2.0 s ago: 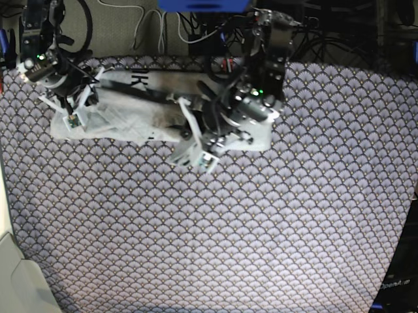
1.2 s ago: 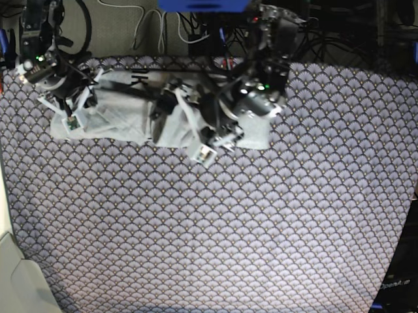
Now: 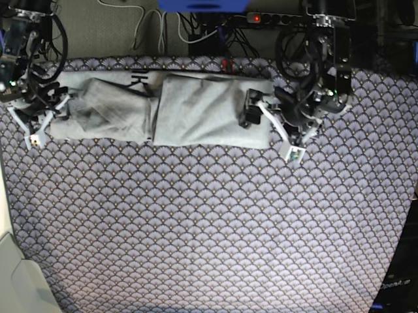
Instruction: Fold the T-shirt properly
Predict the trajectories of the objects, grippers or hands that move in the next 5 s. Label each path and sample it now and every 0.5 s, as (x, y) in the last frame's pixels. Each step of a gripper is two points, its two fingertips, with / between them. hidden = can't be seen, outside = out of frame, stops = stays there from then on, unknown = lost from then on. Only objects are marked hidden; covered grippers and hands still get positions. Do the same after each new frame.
grey T-shirt with black lettering: (161, 109) (161, 109) (163, 109) (174, 110) (195, 112) (210, 113) (217, 112) stops
robot's left gripper: (278, 133)/(240, 122) (313, 150)/(275, 146) (327, 149)/(289, 145) (349, 127)/(312, 124) (401, 107)/(367, 109) outside/(388, 103) (412, 96)/(380, 101) (407, 99)/(373, 98) (406, 100)/(373, 99) (347, 90)/(312, 82) (314, 89)/(277, 74)
robot's right gripper: (67, 117)/(48, 120) (74, 110)/(56, 111) (74, 110)/(72, 111) (85, 114)/(83, 116) (145, 123)/(142, 125) (218, 121)/(215, 124) (253, 116)/(250, 119) (261, 121)/(246, 138) (240, 132)/(225, 153) (140, 142)/(139, 143) (131, 127)/(129, 128)

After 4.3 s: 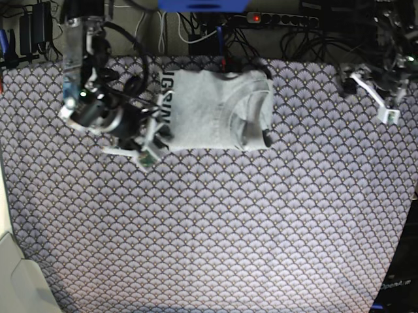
grey T-shirt with black lettering: (217, 111) (217, 111) (217, 111) (216, 111) (215, 113) (210, 118) (197, 134) (198, 138) (199, 136) stops
robot's left gripper: (373, 96)/(339, 92) (318, 89)/(282, 73) (313, 93)/(278, 76) (310, 96)/(307, 95) (266, 82)/(265, 81) (256, 105)/(256, 105) (236, 163)/(236, 163) (251, 162)/(251, 162) (230, 173)/(229, 173) (226, 188)/(226, 188) (313, 158)/(313, 158)
robot's right gripper: (173, 136)/(165, 144) (129, 133)/(128, 134) (130, 127)/(129, 128) (130, 128)/(129, 129) (130, 128)/(129, 129) (128, 126)/(127, 127) (127, 122)/(126, 123) (130, 125)/(129, 126) (160, 108)/(159, 109) (124, 108)/(123, 109) (143, 137)/(142, 138)

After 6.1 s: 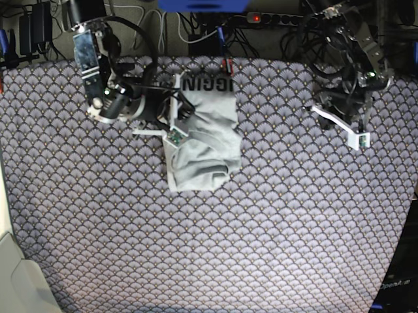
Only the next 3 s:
robot's left gripper: (321, 127)/(321, 127) (325, 126)/(325, 126) (335, 106)/(335, 106) (352, 83)/(351, 83) (363, 33)/(362, 32) outside outside
robot's right gripper: (190, 109)/(189, 110) (179, 151)/(178, 152) (181, 164)/(180, 165) (152, 175)/(151, 177) (77, 85)/(76, 86) (70, 8)/(69, 8) outside

